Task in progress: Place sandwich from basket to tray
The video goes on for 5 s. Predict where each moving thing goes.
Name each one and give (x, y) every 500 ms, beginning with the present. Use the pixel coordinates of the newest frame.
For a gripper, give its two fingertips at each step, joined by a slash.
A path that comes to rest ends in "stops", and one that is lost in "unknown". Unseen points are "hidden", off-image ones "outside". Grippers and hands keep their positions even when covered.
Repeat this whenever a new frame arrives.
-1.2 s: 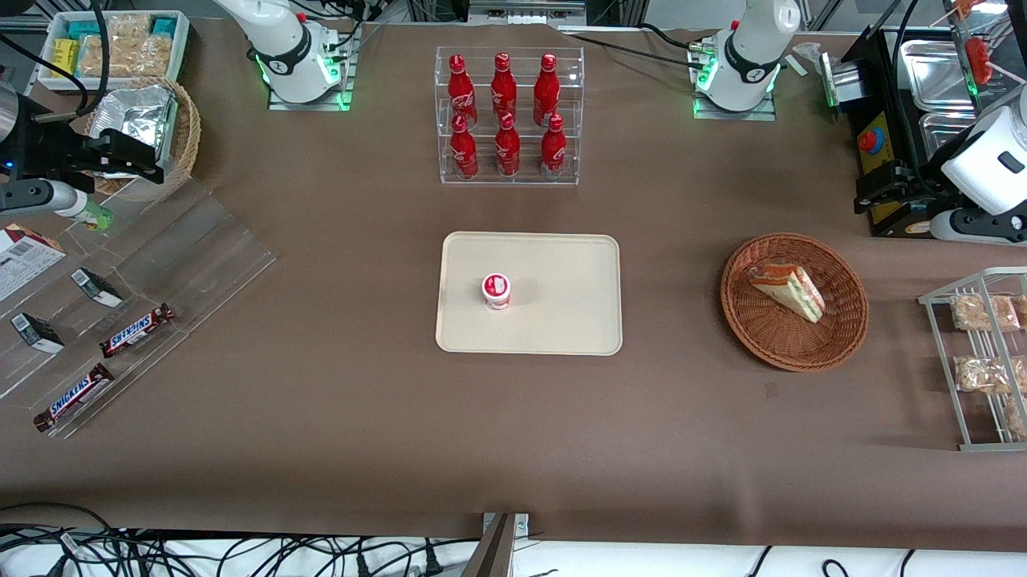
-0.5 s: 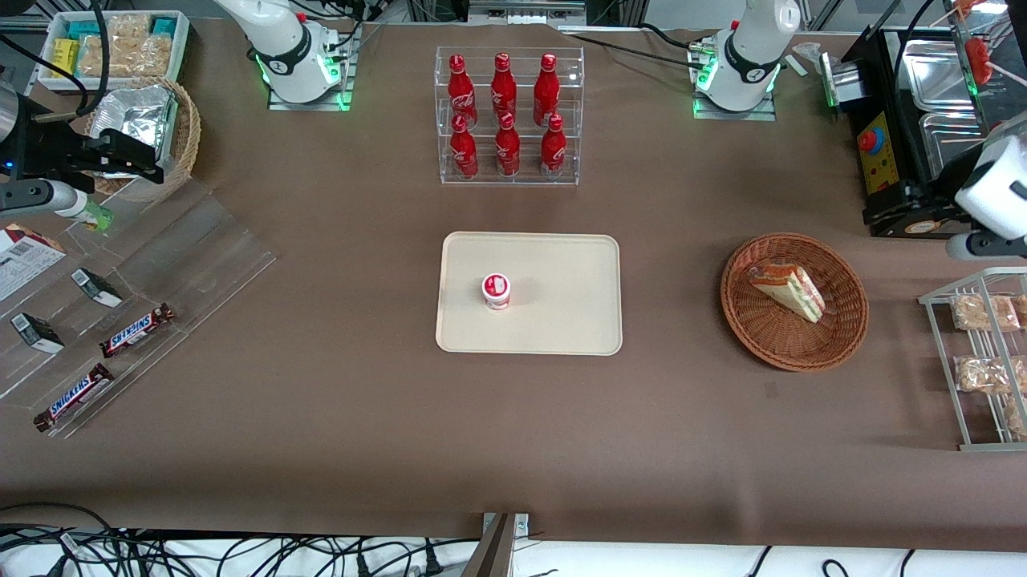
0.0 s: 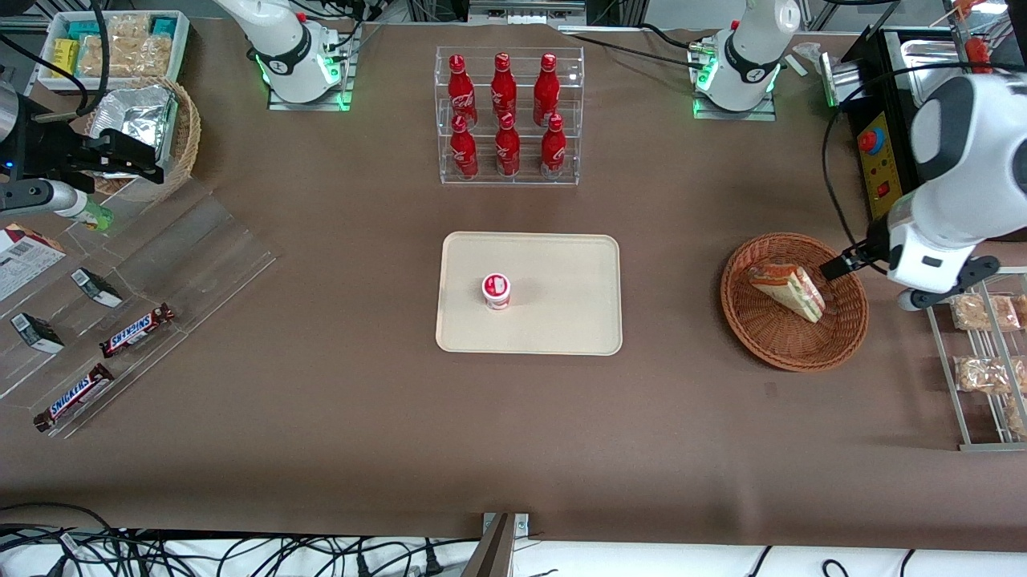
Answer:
triangular sandwich: (791, 290) (791, 290) (791, 290) (791, 290) (791, 290) (807, 287) (801, 278) (765, 269) (678, 265) (608, 268) (584, 274)
gripper: (827, 272)/(873, 248) (801, 284)/(831, 252) (795, 295)/(818, 263) (782, 304)/(802, 272) (779, 298)/(793, 279) (795, 286)/(803, 277) (810, 272)/(818, 265) (759, 259)/(769, 255) (668, 249)/(678, 247) (593, 244)/(602, 244) (572, 254)/(581, 255)

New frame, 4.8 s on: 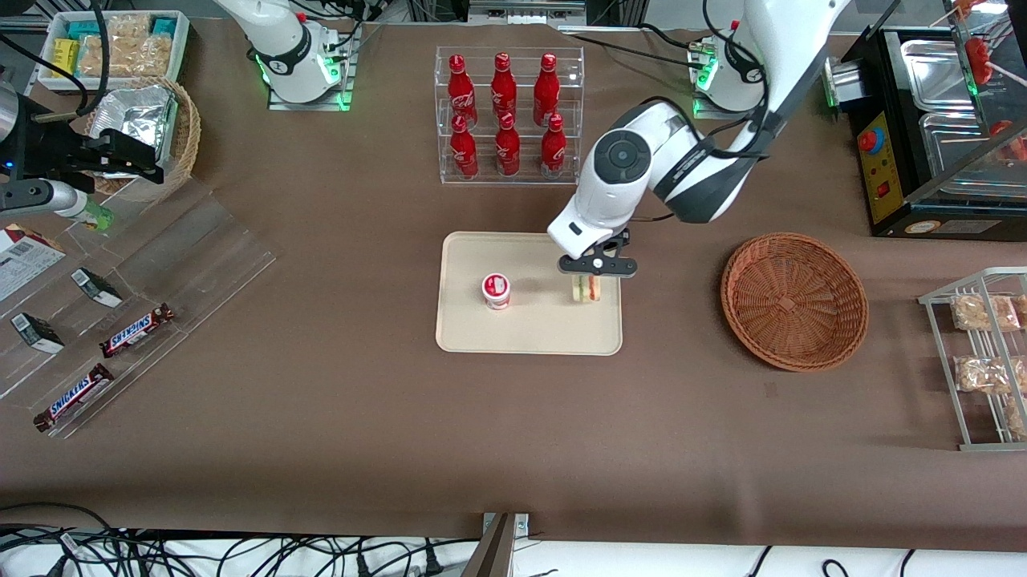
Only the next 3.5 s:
triangular sandwich: (587, 272) (577, 277) (571, 282) stops
gripper: (579, 253)/(589, 253) (569, 263)/(578, 263) (564, 269)/(572, 270) (556, 287)/(590, 285) (624, 304)/(673, 285) (695, 288)/(744, 261) (798, 259)/(853, 239) (849, 225)/(914, 222)

